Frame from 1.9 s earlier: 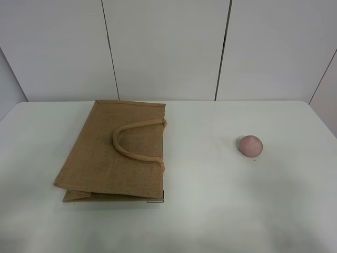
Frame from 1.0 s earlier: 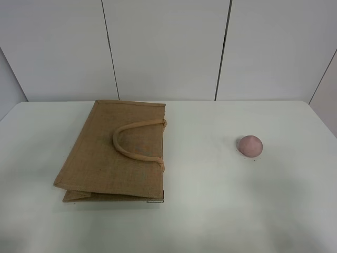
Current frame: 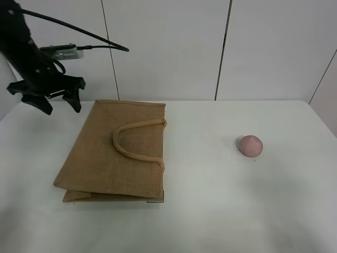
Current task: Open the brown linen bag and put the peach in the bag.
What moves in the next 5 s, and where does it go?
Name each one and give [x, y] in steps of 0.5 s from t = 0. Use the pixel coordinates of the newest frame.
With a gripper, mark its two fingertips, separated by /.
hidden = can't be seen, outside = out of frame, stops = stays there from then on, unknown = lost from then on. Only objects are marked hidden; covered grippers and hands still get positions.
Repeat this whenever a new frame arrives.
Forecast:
brown linen bag: [118, 152] [118, 152] [118, 152] [119, 153] [120, 153] [123, 148] [125, 134] [131, 128] [134, 128] stops
left gripper: [50, 114]/[78, 112] [75, 128]/[101, 127] [100, 141]/[124, 141] [111, 148]/[132, 149] [113, 137]/[123, 138] [109, 92]/[115, 93] [98, 40]/[104, 41] [100, 25]/[107, 27] [105, 26]/[111, 27] stops
right gripper: outside outside outside outside outside outside outside outside [302, 148]/[336, 152] [263, 139]/[296, 137] [239, 141]/[269, 138]

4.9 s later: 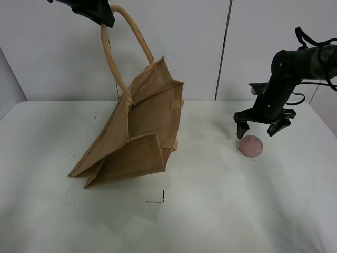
pink peach: [251, 146] [251, 146] [250, 138] [219, 101] [167, 100] [144, 112] [136, 119] [133, 127] stops
left gripper: [105, 26]/[111, 27] [105, 26]/[111, 27] [105, 26]/[111, 27] [105, 26]/[111, 27] [102, 21]/[108, 23] [100, 18]/[107, 20] stops
right gripper: [240, 139]/[270, 136] [236, 147]/[266, 145] [241, 140]/[255, 138] [214, 103]/[218, 100] [163, 99]/[166, 97] [137, 112]/[142, 110] [132, 114]/[146, 111] [151, 105]/[181, 99] [201, 93]/[231, 89] [248, 87]/[281, 87] [269, 112]/[297, 112]

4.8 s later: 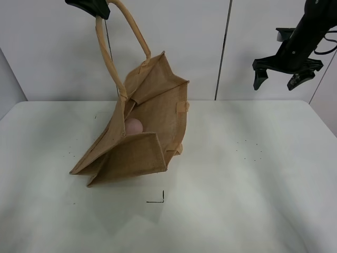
brown linen bag: [137, 125] [137, 125] [137, 125] [137, 126] [146, 139] [147, 148] stops
left gripper: [99, 18]/[106, 20] [99, 18]/[106, 20] [99, 18]/[106, 20] [100, 19]/[107, 21] [115, 69]/[122, 70] [130, 113]/[142, 112] [116, 121]/[137, 119] [78, 109]/[99, 108] [57, 113]/[79, 112] [37, 119]/[62, 117] [0, 159]/[5, 154]
right gripper: [256, 90]/[290, 90] [296, 160]/[313, 161] [335, 230]/[336, 232] outside outside outside outside outside outside outside outside

